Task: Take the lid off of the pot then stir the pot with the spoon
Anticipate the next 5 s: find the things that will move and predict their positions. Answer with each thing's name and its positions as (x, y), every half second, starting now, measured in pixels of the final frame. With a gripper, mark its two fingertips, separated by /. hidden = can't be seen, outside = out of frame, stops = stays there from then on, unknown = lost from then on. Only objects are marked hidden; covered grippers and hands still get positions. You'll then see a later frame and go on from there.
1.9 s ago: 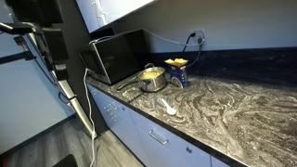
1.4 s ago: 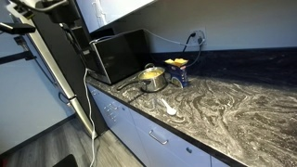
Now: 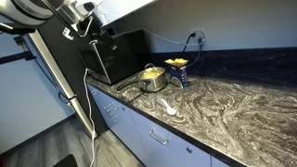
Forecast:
glass pot lid: (151, 72) (151, 72) (151, 72) (151, 72) (151, 72) (151, 72) (151, 72) (149, 68) (147, 61) (155, 64) (166, 73)
gripper: (118, 52)/(111, 50) (131, 54)/(124, 52) (140, 57)/(133, 56) (145, 61)/(139, 60) (151, 65)/(145, 63) (152, 66)/(148, 65) (150, 66)/(149, 65) (148, 60)/(147, 60) (145, 52)/(145, 52) (153, 52)/(153, 52) (163, 62)/(162, 61)

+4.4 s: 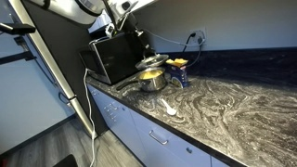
glass pot lid: (152, 61) (165, 72) (167, 77) (192, 86) (217, 95) (235, 102) (237, 104) stops
gripper: (151, 51)/(150, 51) (163, 61)/(162, 61) (165, 66)/(164, 65) (199, 75)/(198, 74) (225, 84)/(224, 83) (235, 90)/(235, 88) (236, 93)/(236, 91) (236, 94)/(236, 90) (232, 88)/(234, 79) (200, 73)/(211, 67) (164, 81)/(181, 75)

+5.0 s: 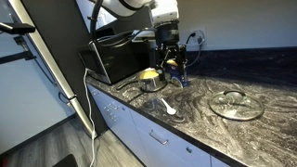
gripper: (164, 81)/(181, 75) (162, 82)/(179, 77) (151, 88)/(170, 84) (150, 96)/(167, 90) (147, 99)/(164, 92) (147, 99)/(165, 93) (149, 98)/(165, 92) (154, 100)/(170, 94) (157, 102)/(172, 96) (163, 101)/(172, 98) (168, 100)/(169, 99)

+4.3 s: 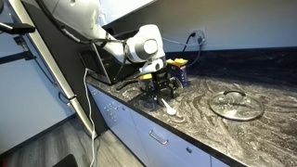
white plastic spoon: (169, 108) (170, 105) (171, 101) (171, 97) (154, 85) (146, 81) (145, 74) (146, 65) (151, 67) (155, 71) (155, 74)
gripper: (159, 103)/(172, 98) (166, 100)/(171, 98) (167, 99)/(169, 99) (161, 89)/(163, 88) (144, 75)/(145, 74) (135, 69)/(137, 69) (134, 61)/(136, 61) (139, 51)/(140, 50) (146, 56)/(148, 55) (151, 62)/(152, 61) (150, 66)/(151, 65)

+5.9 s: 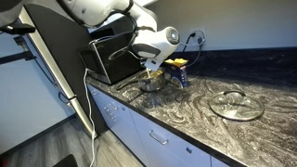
gripper: (146, 67)/(148, 67) (150, 68)/(151, 68) (151, 68)/(153, 68) (150, 67)/(152, 67) (151, 67)/(152, 67) (149, 66)/(150, 66) (145, 67)/(146, 66) (147, 65)/(148, 65) (147, 71)/(148, 71) (144, 73)/(150, 69) (141, 65)/(152, 57)

